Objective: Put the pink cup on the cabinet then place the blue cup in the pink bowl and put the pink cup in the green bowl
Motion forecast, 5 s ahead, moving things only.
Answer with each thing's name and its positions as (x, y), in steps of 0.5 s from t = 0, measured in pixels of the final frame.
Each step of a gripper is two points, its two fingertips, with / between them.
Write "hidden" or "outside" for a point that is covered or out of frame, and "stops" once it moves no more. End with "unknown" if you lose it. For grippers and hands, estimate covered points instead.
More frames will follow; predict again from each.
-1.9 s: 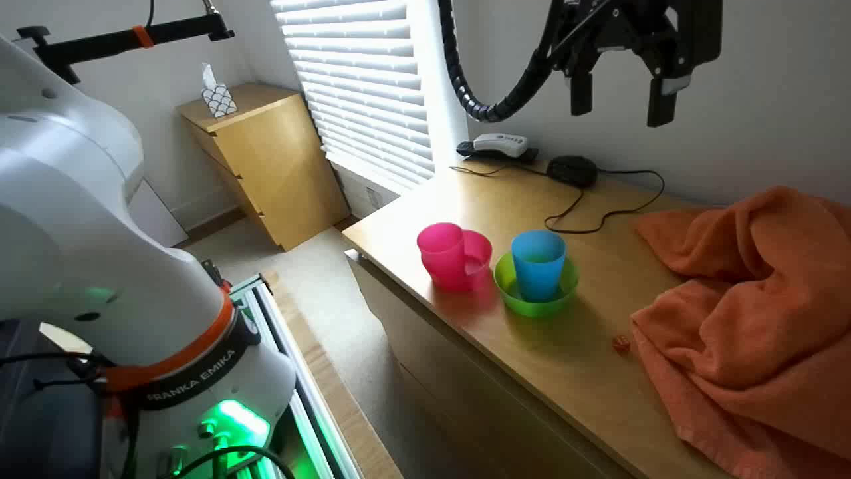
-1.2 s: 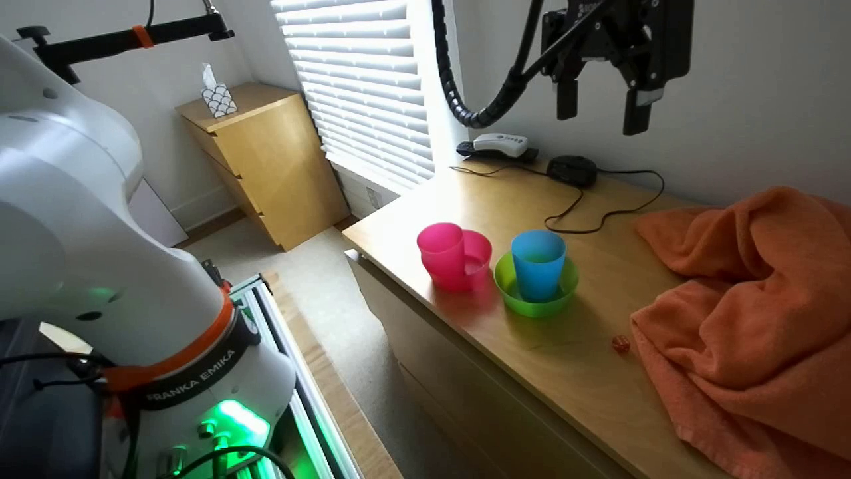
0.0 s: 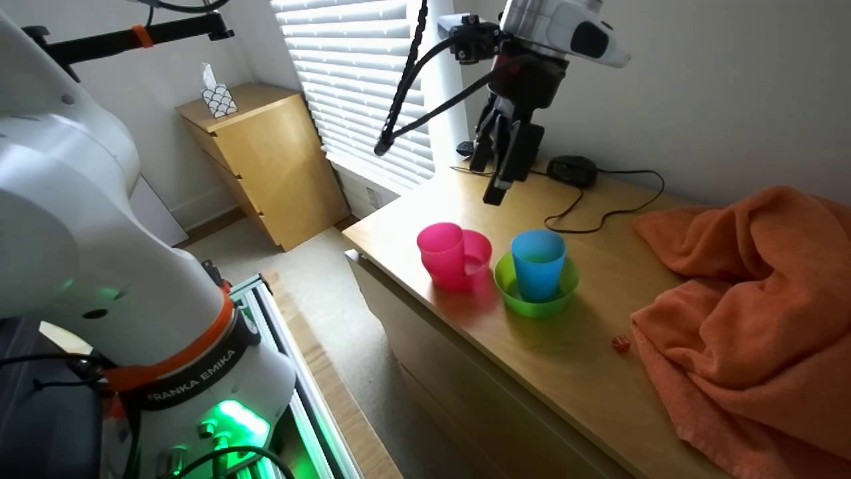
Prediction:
pink cup: (443, 253) (443, 253) (443, 253) (443, 253) (440, 258) (457, 235) (473, 212) (486, 197) (485, 217) (491, 224) (491, 224)
gripper: (490, 202)/(476, 172) (449, 223)/(447, 190) (434, 239)/(436, 206) (430, 242)/(432, 224) (433, 235)/(433, 233) (442, 206)/(442, 203) (469, 164)/(469, 162) (480, 178)/(480, 176) (479, 197)/(479, 195) (486, 204)/(489, 194) (495, 193)/(501, 168)

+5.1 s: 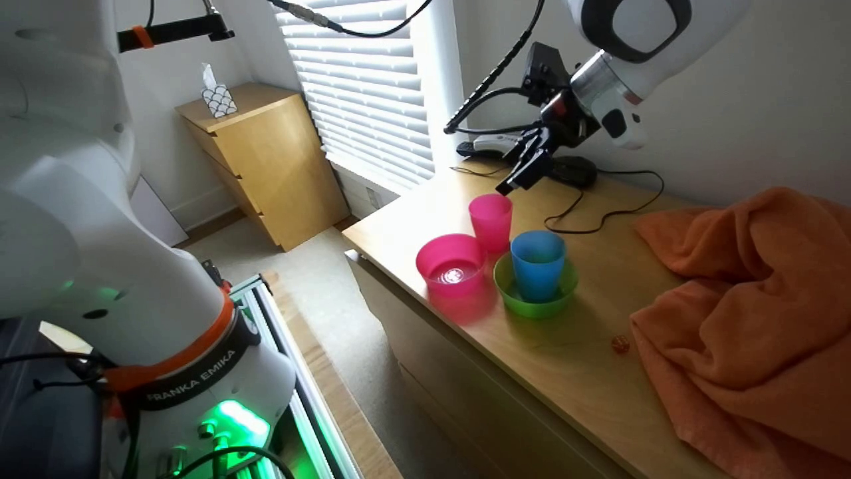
blue cup: (539, 265) (539, 265) (539, 266) (539, 267) (535, 264) (513, 237) (490, 211) (465, 203) (455, 220) (459, 241) (445, 251)
gripper: (499, 191)/(505, 164) (518, 200)/(524, 167) (537, 242)/(540, 204) (539, 249)/(541, 219) (539, 242)/(540, 235) (538, 228)/(538, 227) (506, 181)/(506, 179) (457, 168)/(457, 167) (450, 195)/(450, 194) (453, 213)/(453, 212) (453, 219)/(449, 208)

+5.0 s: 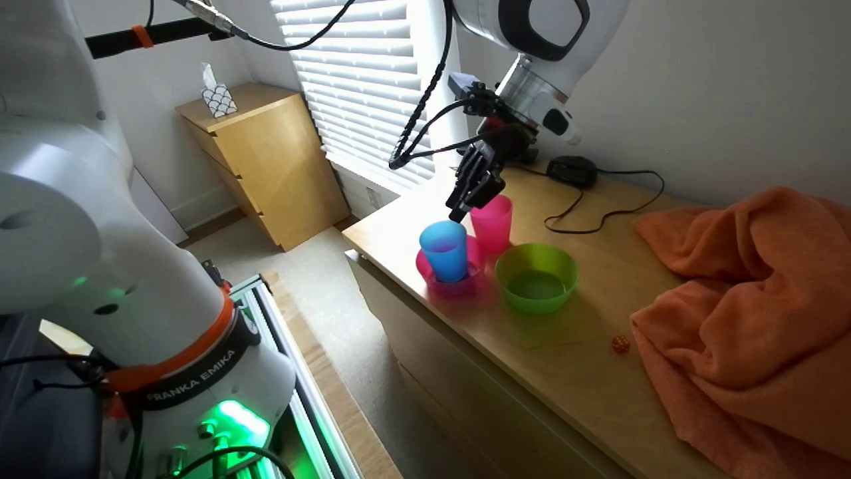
pink cup: (491, 224) (491, 224) (492, 224) (493, 224) (498, 219) (516, 200) (529, 199) (523, 232) (524, 254) (527, 260) (530, 266)
gripper: (453, 219)/(449, 208) (487, 213)/(473, 190) (509, 218)/(492, 194) (502, 227)/(495, 216) (501, 224)/(500, 222) (521, 202)/(520, 201) (538, 201)/(537, 200) (527, 240)/(527, 238) (527, 259)/(527, 257) (529, 270)/(529, 268) (536, 273)/(534, 247)

